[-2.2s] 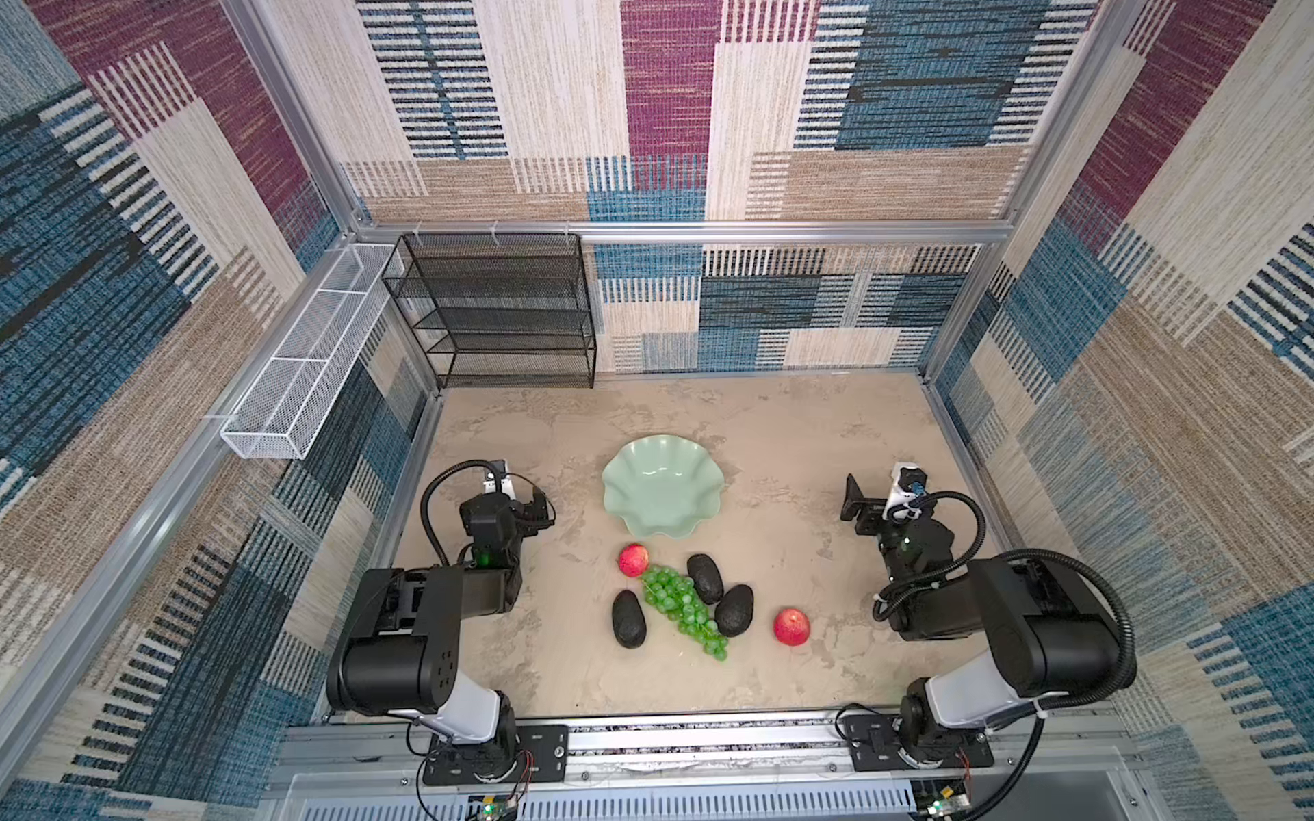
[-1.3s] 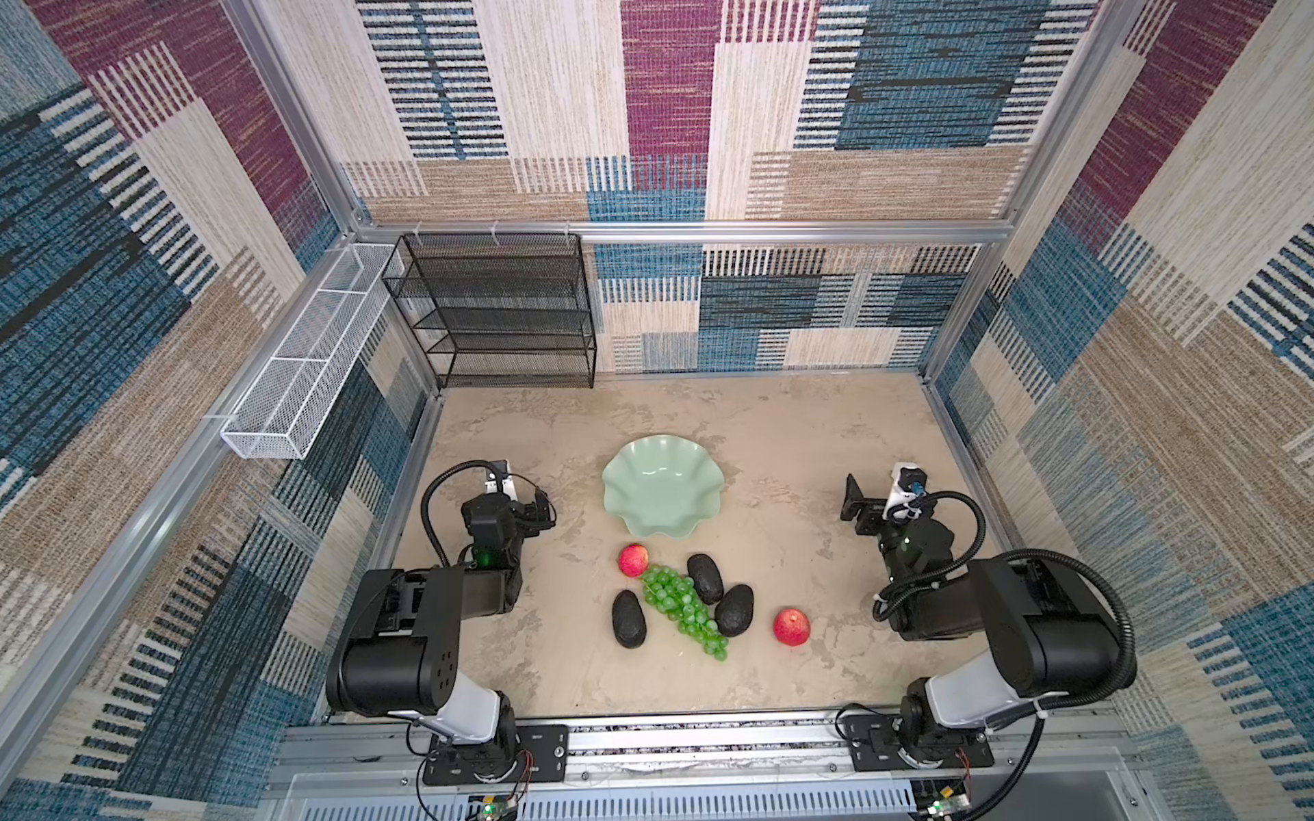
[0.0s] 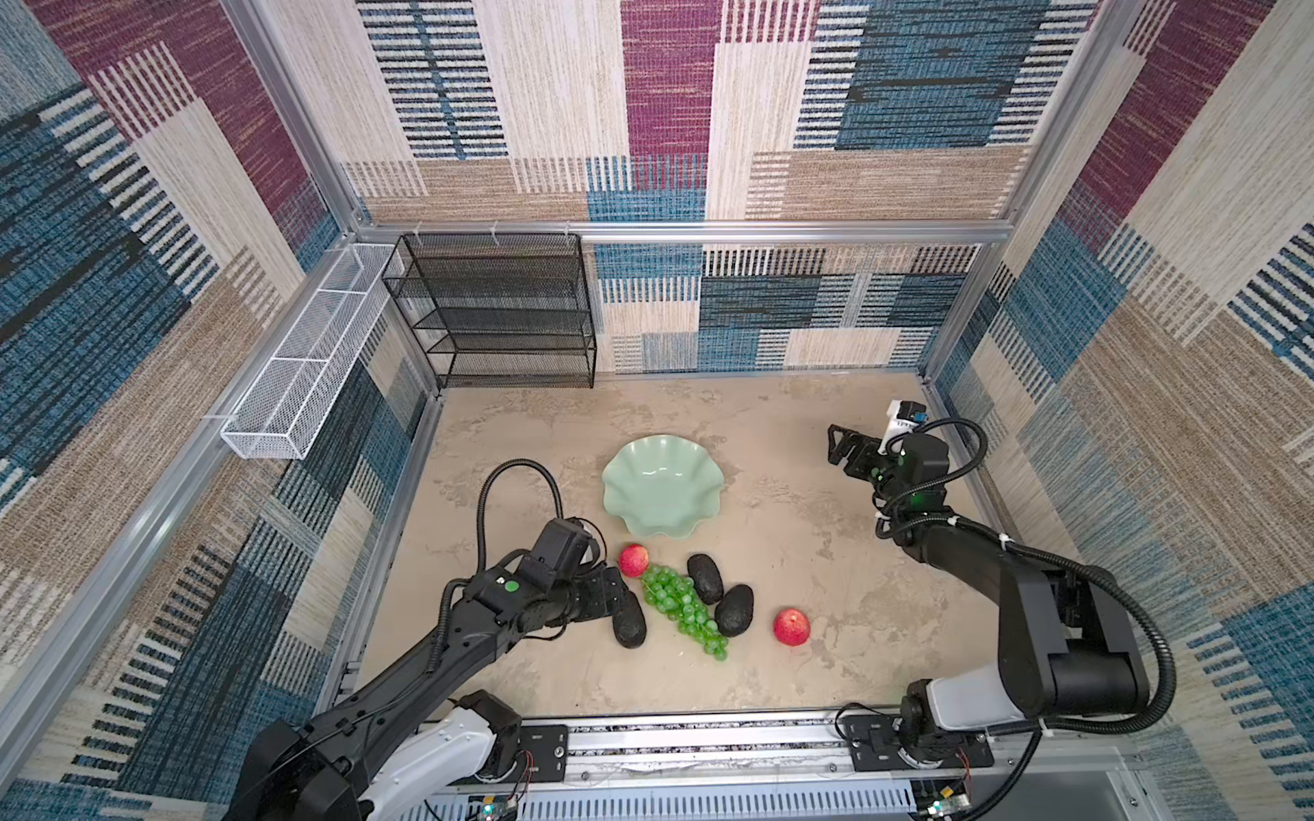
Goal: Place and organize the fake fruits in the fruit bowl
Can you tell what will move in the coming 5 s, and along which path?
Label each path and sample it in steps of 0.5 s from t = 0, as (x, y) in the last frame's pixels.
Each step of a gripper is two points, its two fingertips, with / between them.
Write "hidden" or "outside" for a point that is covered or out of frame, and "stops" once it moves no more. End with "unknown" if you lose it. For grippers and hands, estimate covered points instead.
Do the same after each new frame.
dark avocado: (628, 618) (632, 620) (642, 550) (655, 471) stops
red apple: (791, 626) (791, 626) (791, 626) (791, 626) (791, 626) (791, 626) hidden hidden hidden hidden (686, 491)
robot's left gripper: (585, 601)/(627, 592) (615, 619)/(648, 616) (609, 544)/(637, 546) (647, 466)/(672, 468) (646, 480)/(674, 480) (644, 456)/(679, 455) (571, 447)/(615, 440) (549, 522)/(591, 510) (559, 559)/(598, 545) stops
robot's right gripper: (831, 428)/(873, 441) (827, 432)/(867, 445) (825, 435)/(864, 449) (804, 450)/(845, 460) (767, 516)/(813, 518) (767, 607)/(816, 611) (773, 608)/(803, 613) (708, 469)/(737, 467) (671, 476)/(697, 469) (669, 466)/(704, 456) (722, 555)/(762, 549)

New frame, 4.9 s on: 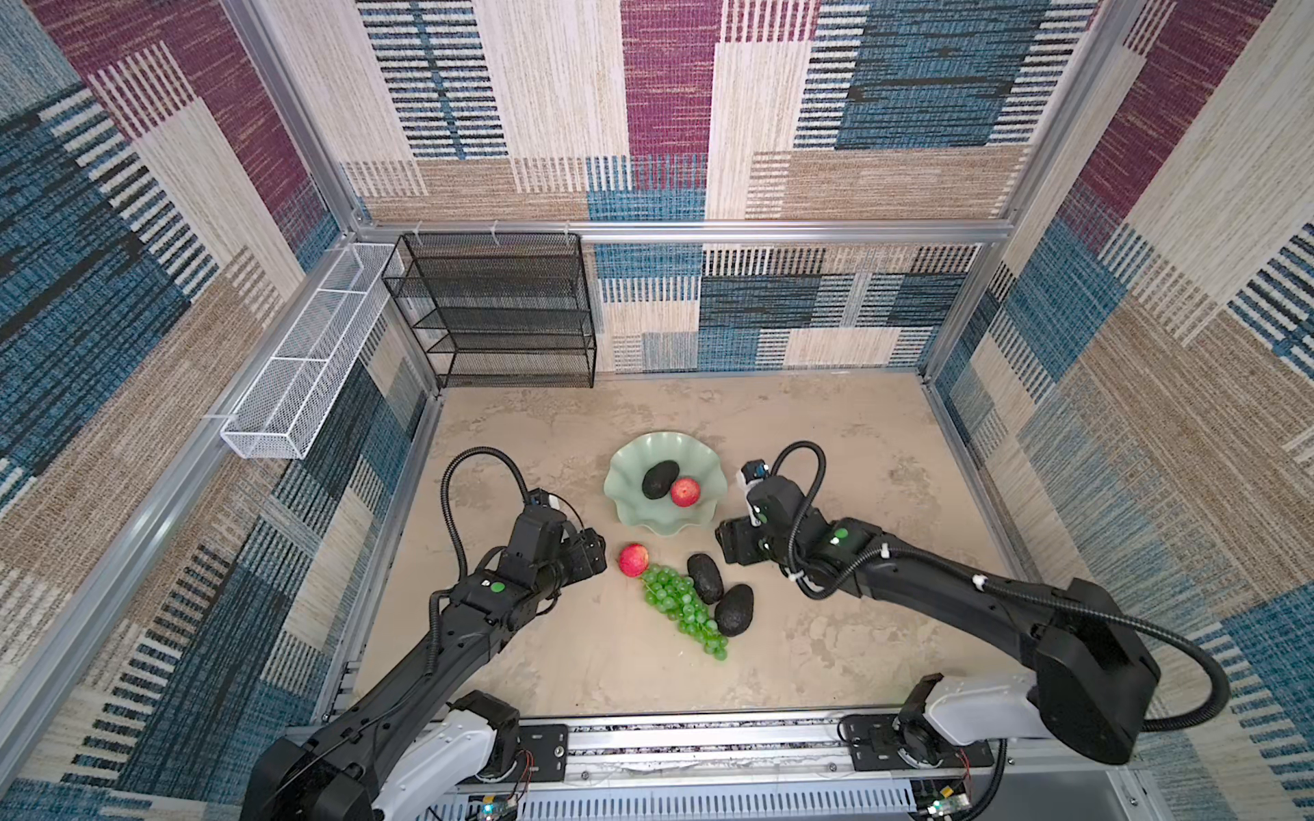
dark avocado: (735, 610) (733, 610) (747, 595) (717, 511) (662, 488) (652, 500) stops
robot's left gripper: (565, 556)/(604, 542) (568, 551)/(606, 538) (567, 552)/(605, 539) (565, 555)/(603, 541) (565, 558)/(603, 545) (578, 564)/(615, 552) (608, 559)/(646, 554) (616, 562)/(647, 558) (608, 538)/(633, 535) (628, 468)/(653, 468) (622, 479)/(646, 480)
robot's right gripper: (717, 533)/(756, 525) (720, 595)/(758, 593) (731, 604)/(756, 605) (696, 489)/(723, 481) (642, 489)/(661, 471) (641, 500)/(665, 475) (678, 467)/(717, 445) (696, 469)/(736, 451) (698, 466)/(739, 449) (704, 468)/(746, 454) (710, 483)/(751, 469)

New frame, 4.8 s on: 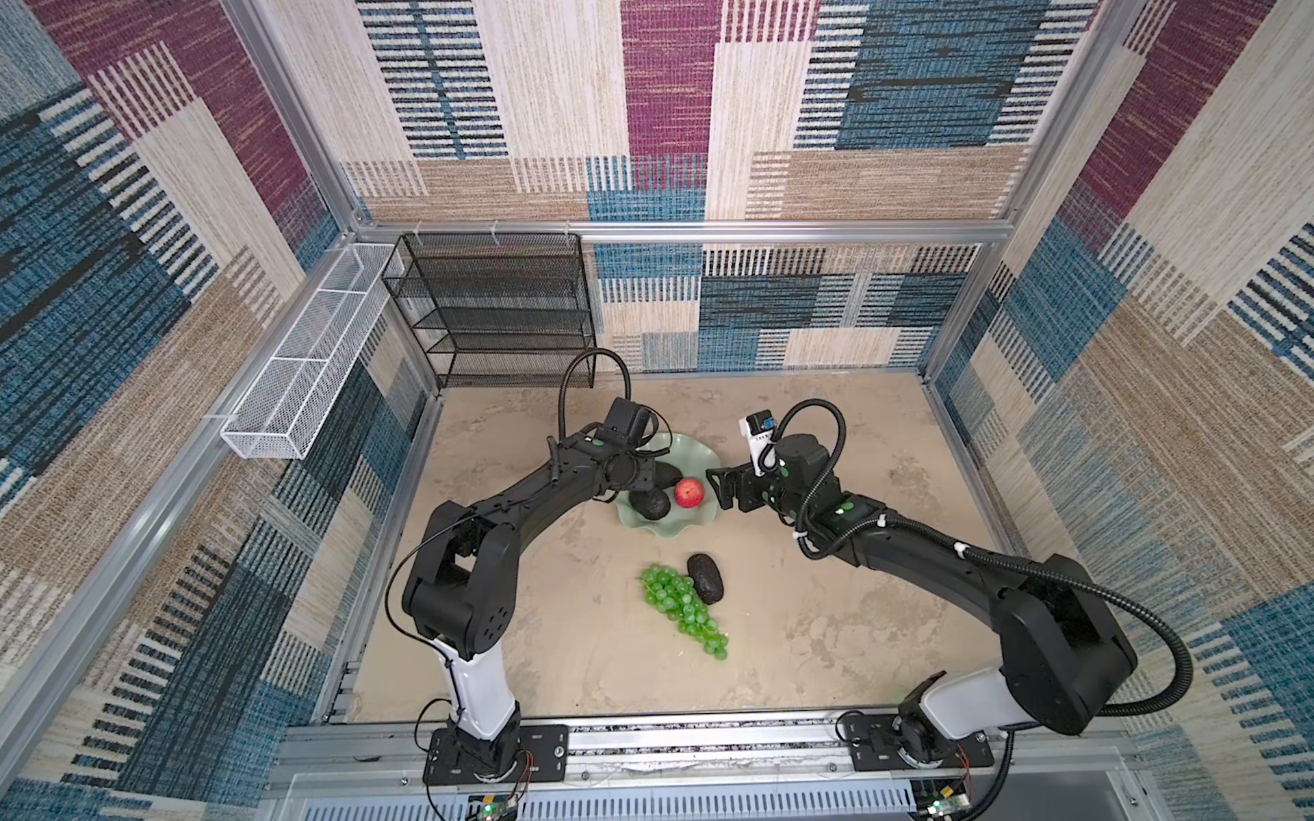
dark avocado: (704, 577) (704, 577) (704, 577) (710, 575) (722, 506) (699, 476) (680, 462) stops
bunch of green grapes: (682, 608) (682, 608) (682, 608) (682, 608) (682, 608) (682, 608) (682, 608) (682, 608) (682, 608) (680, 596) (703, 561)
robot's left gripper: (625, 473)/(649, 474) (619, 480)/(649, 481) (610, 459)/(647, 459) (554, 455)/(601, 447) (547, 480)/(592, 469) (557, 517)/(600, 508) (562, 524)/(604, 514) (562, 511)/(604, 503) stops
robot's right gripper: (708, 473)/(750, 459) (713, 507)/(753, 495) (694, 575)/(729, 559) (698, 584)/(722, 575) (713, 518)/(737, 510) (678, 456)/(699, 443) (671, 466)/(698, 448) (683, 533)/(716, 507) (668, 611)/(693, 575) (670, 598)/(682, 583) (695, 559)/(707, 547)

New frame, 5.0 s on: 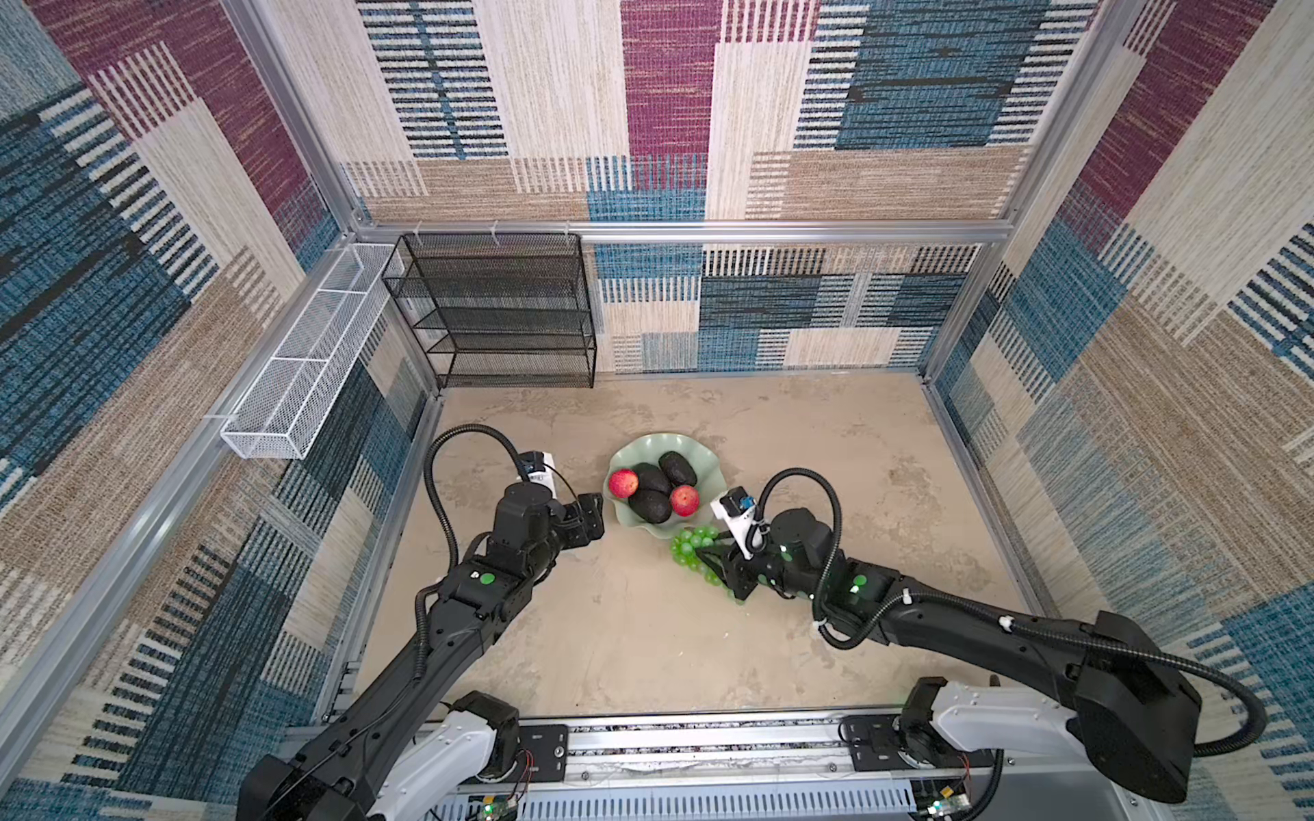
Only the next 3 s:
bunch of green grapes: (704, 558) (688, 470) (676, 482) (677, 497) stops
robot's left gripper: (557, 505)/(600, 497) (550, 503)/(594, 494) (544, 505)/(588, 496) (536, 499)/(583, 492) (479, 503)/(534, 496) stops
robot's right gripper: (697, 551)/(709, 540) (681, 461)/(694, 451) (659, 461)/(674, 450) (681, 450)/(720, 427) (822, 468)/(876, 472) (853, 483)/(908, 489) (852, 476)/(907, 481)

